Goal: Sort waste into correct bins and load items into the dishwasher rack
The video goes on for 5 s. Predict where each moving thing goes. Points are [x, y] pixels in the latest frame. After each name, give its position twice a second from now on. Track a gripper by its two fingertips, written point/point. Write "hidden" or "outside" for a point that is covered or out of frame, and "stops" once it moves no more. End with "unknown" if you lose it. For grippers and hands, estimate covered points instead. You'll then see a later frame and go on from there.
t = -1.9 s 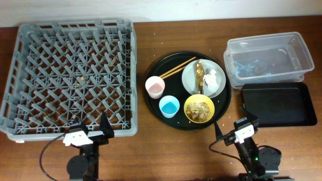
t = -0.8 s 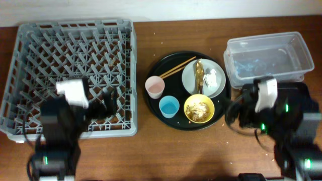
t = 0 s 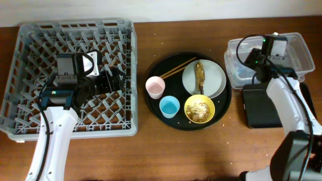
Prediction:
gold wrapper: [200, 77] [220, 58] [252, 46] [256, 55] [253, 59] [253, 59] hidden [253, 59] stops
blue cup: [169, 107] [169, 107] [169, 107] [169, 107] [177, 92] [172, 82] [167, 78] [120, 78] [74, 100] [64, 106] hidden
robot's left gripper: [102, 81]/[125, 76] [102, 81]/[125, 76] [102, 81]/[125, 76] [102, 81]/[125, 76] [116, 81]/[135, 78] [167, 77]/[167, 92] [171, 76]/[170, 90] [136, 71]/[141, 69] [58, 110]/[70, 99] [71, 81]/[91, 74] [104, 72]/[119, 71]
robot's right gripper: [255, 56]/[259, 58] [198, 82]/[206, 82] [258, 58]/[258, 58] [206, 97]/[218, 98] [179, 106]/[179, 106] [179, 74]/[179, 74] [175, 70]/[175, 70] [197, 65]/[204, 64] [209, 83]/[224, 87] [167, 85]/[179, 82] [176, 74]/[176, 74]

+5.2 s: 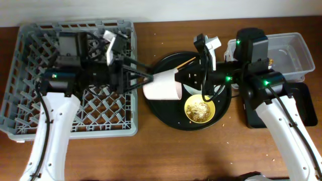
pink cup: [163, 85] [120, 85] [98, 102] [92, 105] stops
yellow bowl: [199, 109] [199, 109] [199, 109] [199, 108] [210, 103] [261, 91] [254, 94] [211, 99] [174, 104] stops
food scraps: [198, 111] [198, 111] [198, 111] [198, 110] [212, 109] [269, 112] stops
robot's left gripper: [148, 68]/[150, 75] [137, 77]/[147, 77] [81, 109]/[97, 102] [100, 80]/[117, 80] [99, 79]/[120, 81] [98, 79]/[120, 81] [98, 79]/[120, 81] [98, 79]/[120, 81] [98, 79]/[120, 81] [98, 78]/[120, 80] [152, 65]/[169, 75]
robot's right gripper: [173, 76]/[173, 76] [184, 72]/[192, 67] [194, 83]/[206, 82] [180, 101]/[188, 99] [185, 100]/[185, 100] [266, 87]/[266, 87] [261, 87]/[261, 87] [165, 110]/[166, 109] [180, 78]/[192, 75] [207, 76]/[218, 78] [235, 78]/[263, 83]

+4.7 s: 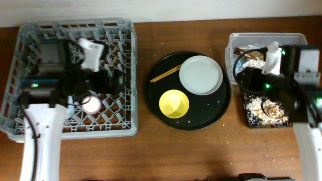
yellow bowl: [174, 104] [174, 104] [174, 104] [174, 104] [174, 104] [176, 104] [178, 105] [181, 106] [182, 106] stops
wooden chopstick: [173, 69] [173, 69] hidden hidden hidden hidden [170, 73] [168, 73] [153, 74] [132, 74] [120, 74]
wooden chopstick: [175, 70] [175, 70] hidden hidden hidden [181, 77] hidden [170, 78] [169, 78] [169, 79] [162, 80]
pale grey plate: [201, 75] [201, 75] [201, 75] [201, 75] [201, 75] [200, 74] [198, 72] [197, 71] [195, 70] [194, 70] [193, 70]
robot's left gripper: [105, 72]/[127, 77] [159, 62]/[172, 70] [161, 67]/[169, 72] [166, 77]/[169, 80] [164, 75]/[168, 78] [164, 79]/[169, 83] [166, 73]/[171, 79] [166, 83]/[166, 83] [163, 76]/[167, 79] [158, 77]/[158, 77] [123, 77]/[125, 77]
robot's right gripper: [237, 77]/[251, 79] [231, 78]/[258, 83] [245, 79]/[277, 80] [246, 93]/[278, 94] [229, 91]/[255, 92] stops

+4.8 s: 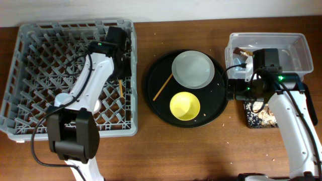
yellow bowl: [185, 106] [185, 106] [185, 106] [186, 107] [186, 107] [170, 99] [107, 70] [107, 72] [108, 73] [109, 75] [109, 76]
wooden chopstick: [169, 80] [153, 79] [137, 78] [124, 77] stops
pale grey plate: [193, 69] [192, 70] [191, 70] [191, 70] [191, 70] [191, 70] [192, 71] [192, 71] [152, 57] [102, 40] [78, 49]
robot's left gripper: [119, 72]/[119, 72] [154, 73]/[160, 75] [165, 87]/[166, 87] [123, 72]/[124, 72] [171, 105]/[178, 107] [166, 98]/[176, 102] [71, 55]/[71, 55] [89, 65]/[93, 66] [172, 74]/[184, 76] [149, 68]/[149, 68] [59, 66]/[59, 66]

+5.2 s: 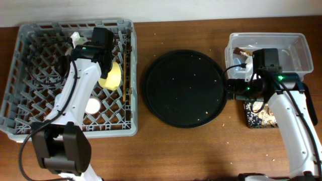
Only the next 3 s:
robot's left gripper: [57, 69]/[72, 68] [50, 118]/[88, 113] [74, 118]/[102, 114] [78, 116]/[106, 114] stops
robot's right gripper: [228, 91]/[254, 93] [228, 91]/[254, 93] [228, 91]/[254, 93] [228, 91]/[254, 93] [237, 115]/[267, 115] [232, 108]/[259, 108] [232, 108]/[259, 108]

